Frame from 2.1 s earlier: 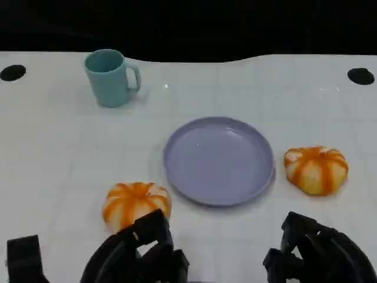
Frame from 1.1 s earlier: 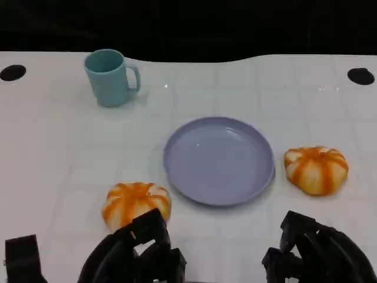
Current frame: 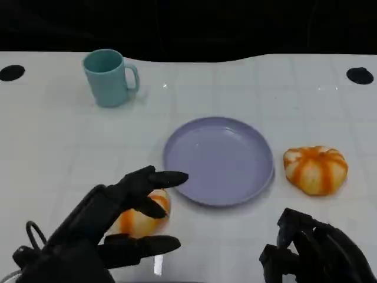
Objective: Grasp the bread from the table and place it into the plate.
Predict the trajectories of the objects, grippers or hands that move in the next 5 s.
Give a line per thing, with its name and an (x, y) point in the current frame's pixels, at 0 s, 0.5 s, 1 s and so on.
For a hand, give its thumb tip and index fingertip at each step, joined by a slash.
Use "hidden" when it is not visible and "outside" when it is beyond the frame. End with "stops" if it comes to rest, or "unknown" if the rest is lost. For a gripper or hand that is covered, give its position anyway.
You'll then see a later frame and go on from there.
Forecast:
orange striped bread roll: (137, 209) (137, 209) (137, 209) (137, 209) (137, 209) (137, 209) (137, 207) (139, 199) (138, 193) (135, 192) (130, 189)
hand on the left: (178, 243)/(187, 177) (161, 243)/(172, 173) (154, 238)/(163, 172) (155, 241)/(160, 178) (157, 239)/(161, 178) (155, 241)/(160, 181) (152, 239)/(155, 184) (155, 227)/(156, 182) (154, 215)/(155, 182) (152, 209)/(152, 181) (147, 207)/(145, 178)

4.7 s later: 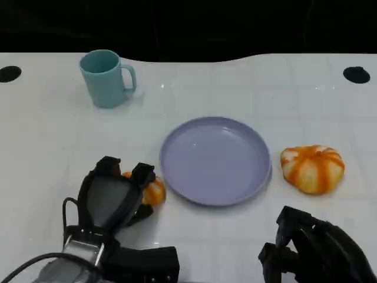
orange striped bread roll: (134, 192) (127, 187) (126, 181) (150, 164) (174, 147) (189, 144) (191, 157) (190, 163) stops
hand on the left: (151, 209)/(151, 180) (144, 206)/(141, 177) (142, 200)/(138, 172) (163, 186)/(163, 156) (183, 171)/(187, 140) (195, 169)/(204, 137) (198, 172)/(216, 132) (194, 171)/(219, 122) (199, 178)/(213, 123) (196, 202)/(199, 155) (185, 237)/(183, 202)

